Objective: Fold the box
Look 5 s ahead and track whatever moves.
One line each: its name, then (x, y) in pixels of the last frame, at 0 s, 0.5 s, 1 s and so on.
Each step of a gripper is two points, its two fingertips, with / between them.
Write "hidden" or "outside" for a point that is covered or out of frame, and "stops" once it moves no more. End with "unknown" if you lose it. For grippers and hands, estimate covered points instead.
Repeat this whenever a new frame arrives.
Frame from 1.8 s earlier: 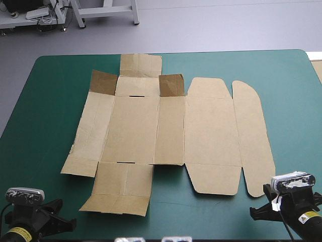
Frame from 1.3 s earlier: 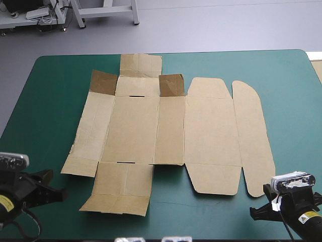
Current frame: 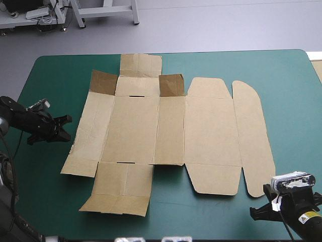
brown cardboard box: (171, 135) (171, 135) (172, 135) (177, 134) (181, 134) (179, 132) (185, 138) (195, 149) (189, 152) (178, 154) (179, 154)
left gripper: (69, 133)/(70, 139) (80, 131)/(80, 138) (94, 133)/(92, 138) (109, 136)/(106, 139) (110, 138)/(108, 140) (108, 125)/(105, 127) (121, 104)/(118, 104) (146, 93)/(144, 90) (157, 92)/(157, 88) (156, 95)/(155, 92) (155, 99)/(155, 95)
right gripper: (264, 187)/(267, 185) (264, 187)/(267, 185) (264, 187)/(267, 185) (264, 187)/(267, 185) (264, 187)/(267, 185) (264, 187)/(267, 185) (264, 187)/(267, 185) (264, 187)/(267, 185) (265, 184)/(268, 182) (270, 159)/(273, 156) (269, 100)/(272, 96)

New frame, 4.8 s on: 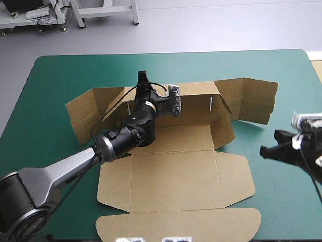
brown cardboard box: (178, 154) (179, 154) (179, 154) (178, 154) (175, 156) (173, 157) (172, 158) (172, 158) (174, 156) (177, 154) (177, 154)
left gripper: (153, 97)/(152, 93) (155, 99)/(155, 96) (153, 99)/(153, 96) (153, 100)/(153, 96) (153, 100)/(153, 97) (154, 101)/(154, 98) (154, 101)/(154, 98) (154, 101)/(154, 98) (154, 101)/(154, 97) (154, 101)/(153, 94) (155, 103)/(154, 89)
right gripper: (274, 134)/(277, 131) (260, 78)/(263, 75) (246, 72)/(249, 70) (239, 85)/(242, 83) (231, 101)/(233, 98) (222, 116)/(224, 113) (219, 124)/(220, 121) (218, 124)/(220, 121) (210, 118)/(215, 116) (215, 109)/(221, 107) (215, 109)/(220, 107)

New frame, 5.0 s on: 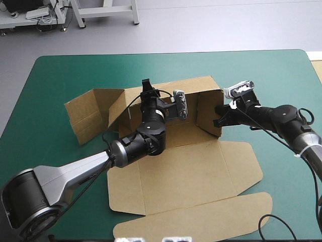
brown cardboard box: (177, 154) (177, 154) (177, 156) (180, 156) (181, 153) (181, 151) (181, 151) (181, 151) (182, 156) (173, 136) (156, 104)
left gripper: (155, 103)/(154, 89) (163, 111)/(164, 93) (71, 69)/(72, 63) (34, 79)/(36, 80) (31, 83)/(33, 86) (35, 86)/(37, 89) (38, 89)/(40, 92) (40, 89)/(42, 92) (38, 88)/(40, 90) (24, 90)/(26, 92) (28, 86)/(29, 89)
right gripper: (215, 109)/(220, 107) (215, 109)/(220, 108) (217, 111)/(222, 110) (219, 106)/(224, 105) (218, 95)/(226, 94) (226, 71)/(236, 72) (227, 85)/(241, 86) (219, 104)/(231, 103) (213, 112)/(220, 111) (212, 88)/(217, 87) (215, 51)/(219, 51)

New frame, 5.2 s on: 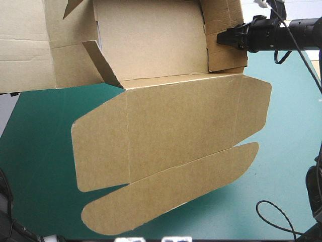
brown cardboard box: (149, 94) (152, 91) (167, 96) (168, 103) (166, 116) (153, 104) (151, 96) (152, 92) (162, 95) (166, 97) (166, 98)
left gripper: (33, 84)/(34, 87) (44, 63)/(44, 67) (97, 46)/(97, 50) (101, 48)/(102, 52) (72, 29)/(74, 33) (30, 70)/(31, 74) (54, 54)/(55, 58) (80, 45)/(81, 49) (97, 44)/(98, 48) (102, 46)/(102, 51) (104, 50)/(105, 55)
right gripper: (217, 40)/(221, 39) (220, 40)/(224, 39) (216, 47)/(220, 46) (208, 54)/(212, 53) (208, 62)/(212, 61) (216, 44)/(221, 43) (214, 40)/(218, 39) (209, 40)/(214, 39) (205, 44)/(209, 43) (203, 46)/(207, 45) (202, 47)/(206, 46)

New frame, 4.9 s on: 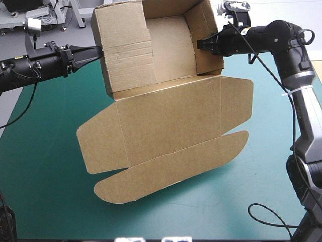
brown cardboard box: (165, 97) (170, 99) (168, 101) (164, 111) (161, 123) (166, 146) (165, 166) (166, 168) (168, 168) (168, 168) (180, 166)
left gripper: (102, 49)/(103, 54) (110, 52)/(110, 58) (115, 62)/(115, 67) (107, 73)/(105, 78) (104, 86)/(99, 90) (118, 104)/(112, 106) (127, 117)/(121, 118) (132, 120)/(122, 119) (130, 102)/(114, 100) (106, 66)/(92, 65) (78, 60)/(68, 60)
right gripper: (202, 47)/(206, 46) (202, 48)/(206, 47) (202, 51)/(206, 50) (196, 59)/(200, 58) (193, 72)/(197, 71) (201, 100)/(205, 99) (205, 124)/(210, 124) (201, 127)/(211, 125) (198, 112)/(213, 109) (199, 103)/(214, 101) (214, 112)/(227, 110)

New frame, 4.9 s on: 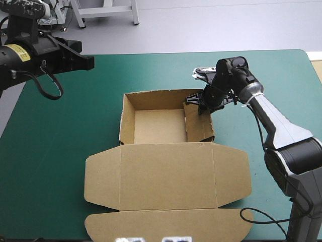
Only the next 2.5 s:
brown cardboard box: (168, 168) (218, 157) (267, 147) (277, 147) stops
left gripper: (80, 44)/(70, 44) (69, 111)/(62, 111) (57, 176)/(53, 175) (54, 187)/(51, 186) (56, 196)/(53, 194) (54, 208)/(51, 206)
right gripper: (200, 114)/(214, 111) (259, 107)/(268, 106) (316, 100)/(321, 100) (320, 98)/(321, 101) (320, 89)/(321, 91) (294, 173)/(299, 170)

